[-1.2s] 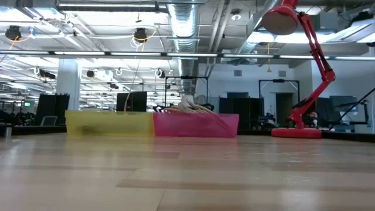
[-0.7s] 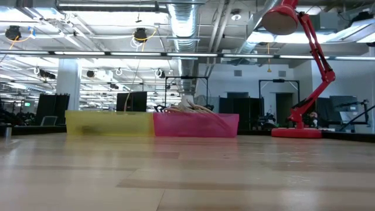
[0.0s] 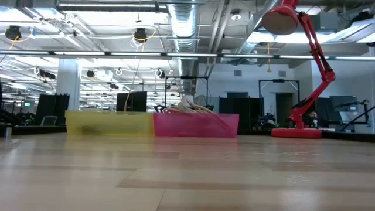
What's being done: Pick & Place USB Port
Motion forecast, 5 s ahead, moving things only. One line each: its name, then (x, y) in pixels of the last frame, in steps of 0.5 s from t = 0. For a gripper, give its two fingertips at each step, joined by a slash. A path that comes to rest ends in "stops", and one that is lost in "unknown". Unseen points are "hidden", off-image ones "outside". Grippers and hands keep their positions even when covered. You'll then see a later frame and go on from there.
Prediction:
robot's left gripper: outside outside outside outside outside outside (84, 23)/(84, 23) (92, 42)/(92, 42) (89, 39)/(89, 39) stops

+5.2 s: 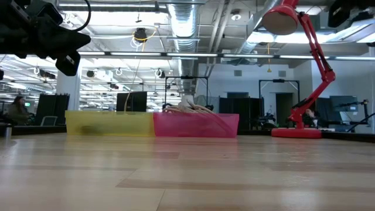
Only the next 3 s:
robot's right gripper: outside (304, 14)/(304, 14) (300, 28)/(300, 28) (299, 47)/(299, 47) stops

